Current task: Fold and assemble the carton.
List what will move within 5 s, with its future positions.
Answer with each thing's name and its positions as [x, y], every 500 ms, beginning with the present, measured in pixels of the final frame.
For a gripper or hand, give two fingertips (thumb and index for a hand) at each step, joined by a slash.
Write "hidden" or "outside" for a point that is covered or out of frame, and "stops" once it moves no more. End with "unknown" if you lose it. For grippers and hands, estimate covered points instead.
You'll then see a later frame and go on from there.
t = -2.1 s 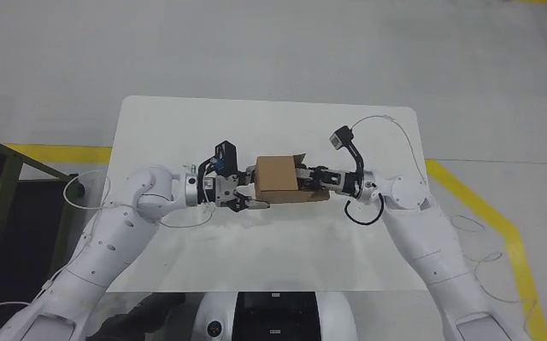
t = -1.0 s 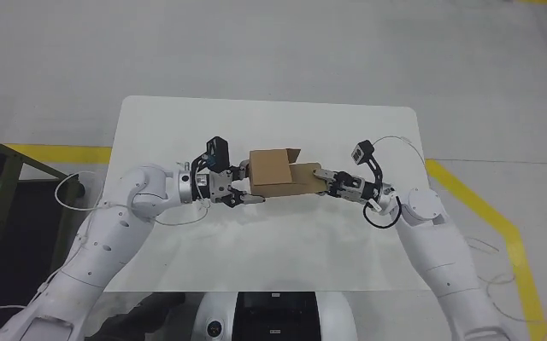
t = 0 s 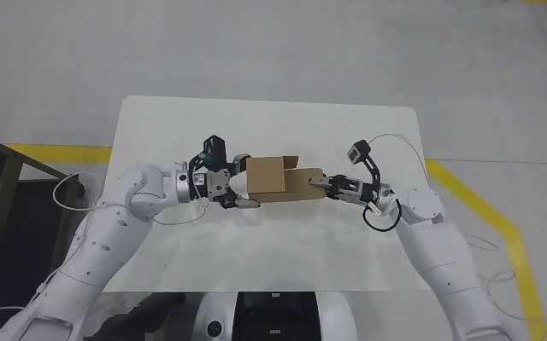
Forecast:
brown cardboard carton: [275, 180] [272, 183] [272, 183] [272, 183] [271, 182] [265, 170] [273, 171] [275, 175] [274, 171] [275, 176] [276, 181]
robot's left gripper: [250, 159]/[258, 208] [253, 159]/[260, 211] [255, 164]/[261, 212] [256, 166]/[261, 209] [254, 165]/[259, 203] [247, 154]/[254, 191] [254, 155]/[262, 193] [256, 158]/[263, 195] stops
robot's right gripper: [309, 180]/[309, 180] [307, 181]/[307, 181] [306, 183]/[306, 183] [306, 181]/[306, 181] [318, 169]/[309, 185] [349, 167]/[323, 178] [323, 180]/[297, 189] [333, 170]/[301, 181] [329, 171]/[296, 182] [320, 175]/[287, 189] [323, 167]/[289, 181]

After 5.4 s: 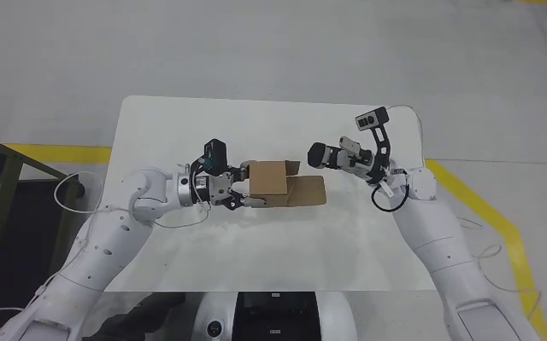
brown cardboard carton: [277, 184] [276, 183] [276, 182] [273, 178] [269, 168] [266, 159] [267, 159] [269, 165] stops
robot's left gripper: [259, 167]/[264, 204] [259, 166]/[264, 203] [259, 164]/[265, 201] [257, 162]/[263, 199] [249, 150]/[257, 188] [246, 142]/[255, 180] [247, 144]/[257, 181] [253, 151]/[262, 187] stops
robot's right gripper: [344, 141]/[307, 152] [325, 145]/[296, 160] [313, 156]/[284, 171] [325, 148]/[294, 161] [347, 137]/[324, 162] [331, 146]/[310, 178] [311, 155]/[296, 179] [308, 153]/[294, 175] [302, 155]/[293, 174] [296, 160]/[292, 173] [289, 161]/[288, 172]

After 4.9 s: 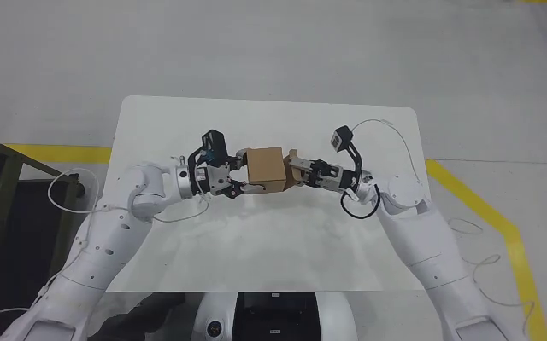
brown cardboard carton: [269, 170] [269, 169] [269, 169] [270, 169] [270, 170] [270, 171] [269, 171] [268, 171] [269, 177] [273, 186] [272, 177]
robot's left gripper: [254, 154]/[264, 190] [255, 154]/[264, 190] [255, 154]/[265, 190] [256, 155]/[265, 190] [256, 155]/[265, 190] [256, 155]/[265, 190] [256, 155]/[265, 190] [256, 156]/[266, 191] [253, 158]/[263, 191] [259, 173]/[268, 204] [254, 160]/[269, 197]
robot's right gripper: [291, 161]/[289, 172] [288, 160]/[288, 170] [295, 161]/[291, 171] [292, 163]/[292, 171] [292, 163]/[293, 170] [286, 166]/[288, 171] [286, 163]/[289, 170] [285, 164]/[286, 170] [312, 146]/[309, 160] [335, 150]/[323, 154] [336, 149]/[323, 155]

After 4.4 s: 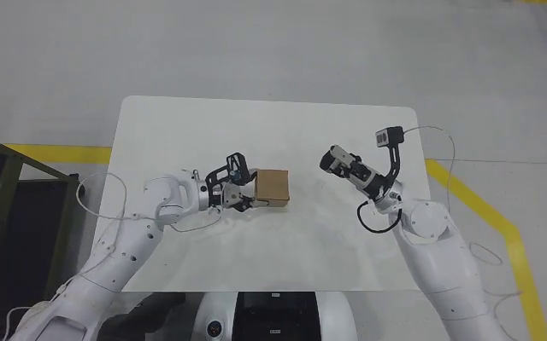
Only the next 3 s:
robot's left gripper: [258, 173]/[267, 204] [257, 163]/[269, 196] [249, 152]/[266, 195] [206, 129]/[234, 172] [173, 107]/[207, 144] stops
robot's right gripper: [333, 149]/[321, 155] [337, 150]/[323, 155] [337, 148]/[324, 154] [351, 137]/[348, 144] [371, 126]/[378, 134] stops

